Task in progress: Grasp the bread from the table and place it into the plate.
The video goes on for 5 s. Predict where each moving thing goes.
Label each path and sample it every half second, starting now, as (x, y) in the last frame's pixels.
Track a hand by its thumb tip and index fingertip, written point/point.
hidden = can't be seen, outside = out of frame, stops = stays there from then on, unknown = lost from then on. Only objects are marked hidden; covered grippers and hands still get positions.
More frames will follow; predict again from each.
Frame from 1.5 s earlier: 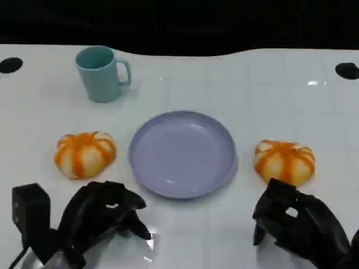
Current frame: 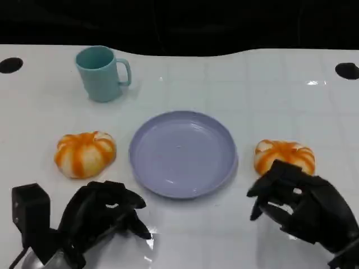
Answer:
orange striped bread roll: (284, 163) (284, 163) (284, 163) (284, 163) (284, 163) (284, 163) (283, 163) (280, 158) (269, 141) (240, 139) (210, 136)
right black robot hand: (260, 206)/(247, 195) (272, 201)/(258, 160) (281, 195)/(265, 130) (280, 186)/(261, 124) (279, 186)/(261, 132) (273, 184)/(259, 138) (265, 180)/(256, 142) (261, 177)/(254, 145) (250, 162)/(245, 129) (223, 161)/(215, 128) (197, 160)/(185, 128)

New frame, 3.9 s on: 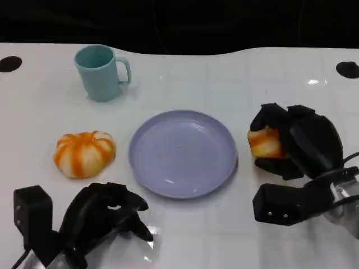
orange striped bread roll: (275, 142) (246, 139) (216, 137) (190, 138) (178, 156) (177, 164) (176, 169) stops
left black robot hand: (153, 240)/(148, 207) (153, 240)/(148, 207) (153, 240)/(148, 207) (154, 240)/(149, 207) (153, 240)/(149, 208) (154, 240)/(149, 208) (155, 240)/(151, 208) (157, 241)/(153, 208) (159, 243)/(155, 210) (159, 243)/(154, 211) (157, 243)/(152, 211)
right black robot hand: (255, 162)/(251, 129) (229, 161)/(221, 128) (202, 160)/(191, 128) (180, 161)/(165, 128) (176, 169)/(156, 129) (187, 176)/(166, 131) (202, 183)/(188, 147) (228, 196)/(224, 183) (259, 221)/(258, 214) (264, 225)/(264, 222) (263, 225)/(263, 222)

